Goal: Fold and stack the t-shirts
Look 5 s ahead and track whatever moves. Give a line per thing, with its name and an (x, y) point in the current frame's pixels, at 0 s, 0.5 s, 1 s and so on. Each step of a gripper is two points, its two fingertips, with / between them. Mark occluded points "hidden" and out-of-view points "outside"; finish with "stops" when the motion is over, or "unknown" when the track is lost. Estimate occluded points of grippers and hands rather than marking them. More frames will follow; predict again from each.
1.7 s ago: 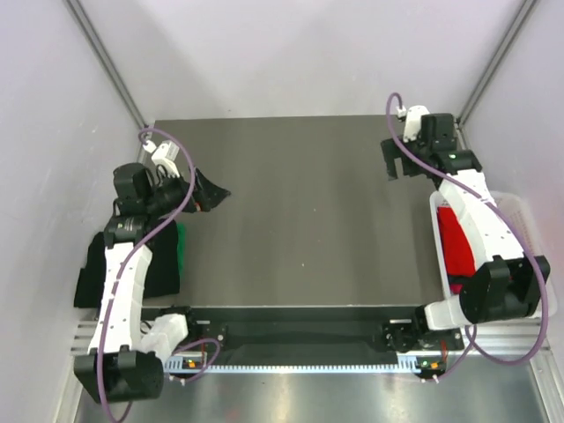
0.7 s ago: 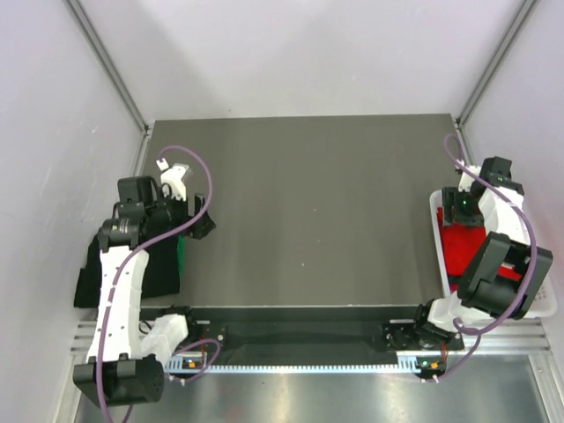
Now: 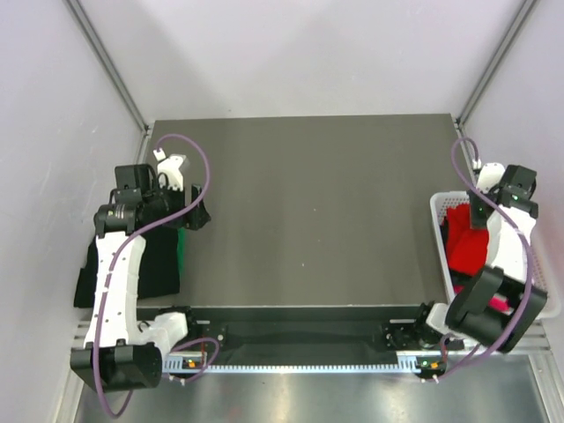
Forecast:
red t-shirt: (478, 242) (463, 209) (448, 175) (408, 170) (371, 189) (334, 225) (319, 248) stops
robot's left gripper: (186, 214)/(210, 218) (190, 213)/(213, 217) (201, 218)/(221, 222) (201, 212)/(220, 216) (201, 214)/(220, 217) (198, 204)/(221, 210) (200, 200)/(224, 205) (211, 215)/(231, 215) (207, 210)/(227, 211) stops
robot's right gripper: (475, 223)/(479, 223) (480, 214)/(480, 214) (500, 141)/(500, 141) (446, 59)/(446, 59) (348, 173)/(348, 173) (332, 182)/(332, 182) (339, 189)/(344, 179) (349, 260)/(350, 250) (339, 288)/(337, 277) (342, 297)/(339, 282) (342, 309)/(338, 295)

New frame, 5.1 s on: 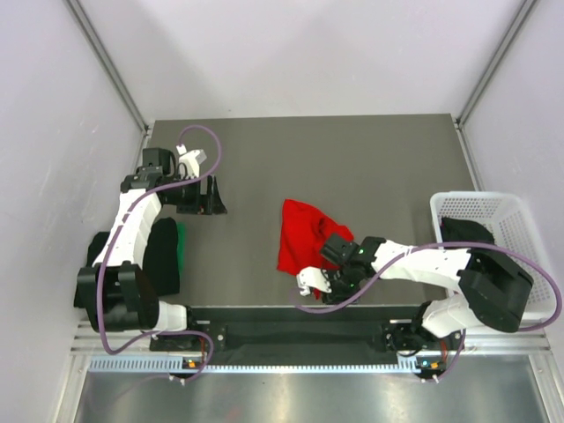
red t-shirt: (316, 249) (316, 245) (324, 241) (332, 240) (332, 239) (332, 239) (332, 239) (338, 232) (351, 201) (340, 203) (320, 234)
robot's left gripper: (206, 211)/(227, 212) (207, 212)/(227, 212) (256, 218)/(269, 228) (298, 217)/(308, 230) (309, 212)/(320, 225) (313, 212)/(323, 228) (320, 224)/(324, 229) (308, 212)/(308, 212) (260, 164)/(260, 164) (206, 144)/(206, 144) (233, 178)/(233, 178)
robot's right gripper: (341, 304)/(338, 293) (343, 278)/(343, 278) (383, 183)/(383, 183) (395, 184)/(395, 184) (400, 187)/(400, 187) (402, 190)/(402, 190) (403, 191)/(403, 191) (406, 188)/(406, 188) (424, 134)/(424, 134) (445, 160)/(445, 160) (399, 188)/(399, 188)

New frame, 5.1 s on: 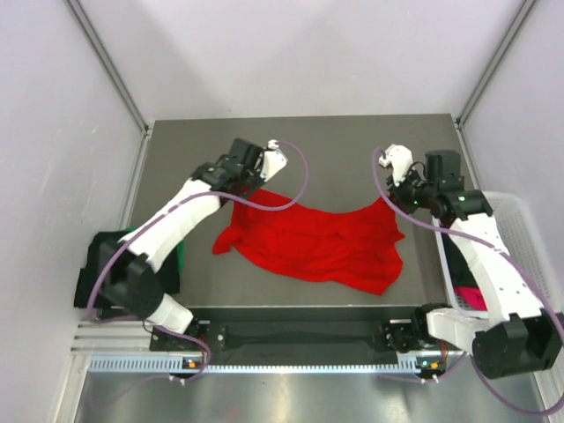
robot's left gripper: (243, 189)/(243, 189) (253, 173)/(263, 181) (231, 170)/(245, 179) (226, 174)/(240, 182) (223, 175)/(238, 182) (227, 179)/(242, 187) (246, 209)/(252, 214) (239, 204)/(247, 211) (236, 201)/(244, 207) (238, 202)/(238, 202) (238, 166)/(238, 166)
robot's right gripper: (391, 197)/(391, 197) (394, 194)/(401, 189) (395, 227)/(399, 224) (394, 236)/(400, 231) (398, 235)/(399, 234) (407, 222)/(407, 222) (409, 214)/(409, 214) (411, 208)/(411, 208) (411, 210)/(411, 210) (410, 213)/(410, 213) (423, 186)/(423, 186)

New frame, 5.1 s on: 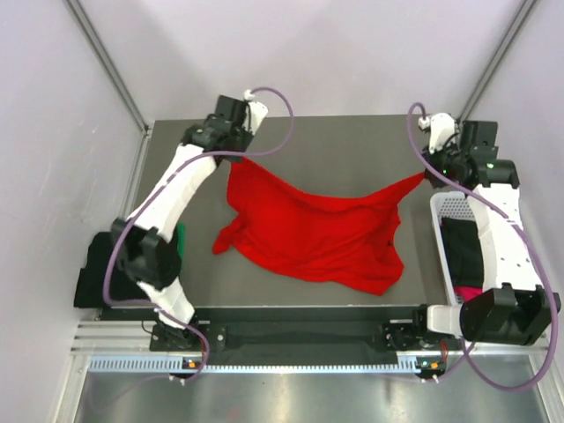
red t-shirt: (312, 230) (326, 209) (372, 220) (467, 283) (421, 251) (339, 233) (317, 199) (321, 201) (329, 198) stops
robot's left gripper: (234, 154)/(234, 154) (194, 134)/(194, 134) (110, 150)/(110, 150) (91, 157)/(91, 157) (223, 192)/(223, 192) (204, 188)/(204, 188) (224, 192)/(233, 200) (290, 220)/(297, 235) (313, 256)/(319, 278) (309, 260)/(313, 281) (313, 256)/(313, 256)
robot's right gripper: (428, 175)/(428, 175) (462, 135)/(462, 135) outside outside (475, 89)/(475, 89) (287, 113)/(287, 113) (373, 94)/(373, 94) (390, 110)/(390, 110) (411, 125)/(411, 125) (409, 128)/(409, 128) (411, 134)/(411, 134)

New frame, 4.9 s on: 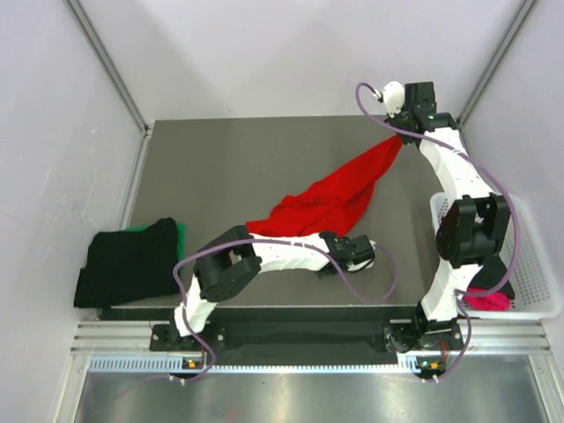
red t-shirt: (329, 199) (335, 187) (339, 172) (311, 193) (313, 231) (320, 254) (312, 250) (311, 235) (305, 215) (303, 208) (303, 210)
robot's left gripper: (314, 262)/(314, 262) (264, 175)/(264, 175) (194, 137)/(194, 137) (145, 129)/(145, 129) (94, 150)/(94, 150) (138, 160)/(138, 160) (204, 183)/(204, 183) (220, 154)/(220, 154) (208, 153)/(208, 153) (211, 136)/(211, 136) (209, 139)/(209, 139)
robot's right gripper: (409, 133)/(409, 133) (436, 117)/(436, 117) (503, 78)/(503, 78) (484, 133)/(484, 133) outside (530, 152)/(530, 152) (434, 157)/(434, 157) (401, 140)/(401, 140) (386, 128)/(386, 128) (384, 120)/(384, 120) (393, 133)/(393, 133)

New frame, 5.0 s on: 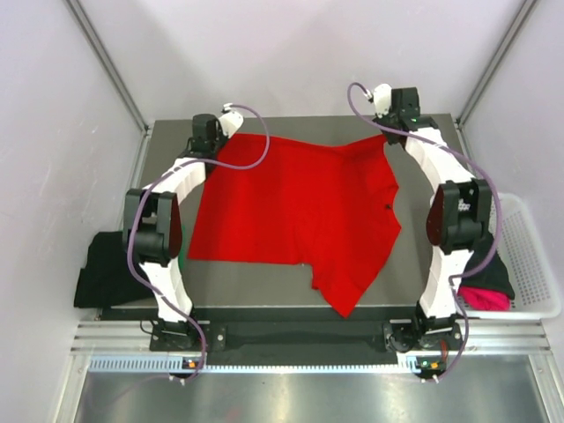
red t-shirt: (303, 210) (303, 220) (303, 226) (303, 228) (303, 219) (302, 224) stops
robot's left gripper: (209, 140)/(209, 140) (205, 152)/(205, 152) (205, 175)/(205, 175) (204, 177)/(204, 177) (208, 144)/(208, 144) (207, 157)/(207, 157) (209, 172)/(209, 172) (197, 145)/(210, 156) (213, 186)/(223, 188) (206, 173)/(212, 173) (210, 181)/(211, 181)
robot's right gripper: (393, 134)/(393, 134) (398, 161)/(398, 161) (397, 185)/(397, 185) (392, 194)/(392, 194) (387, 153)/(387, 153) (390, 175)/(390, 175) (384, 200)/(384, 200) (378, 208)/(378, 208) stops

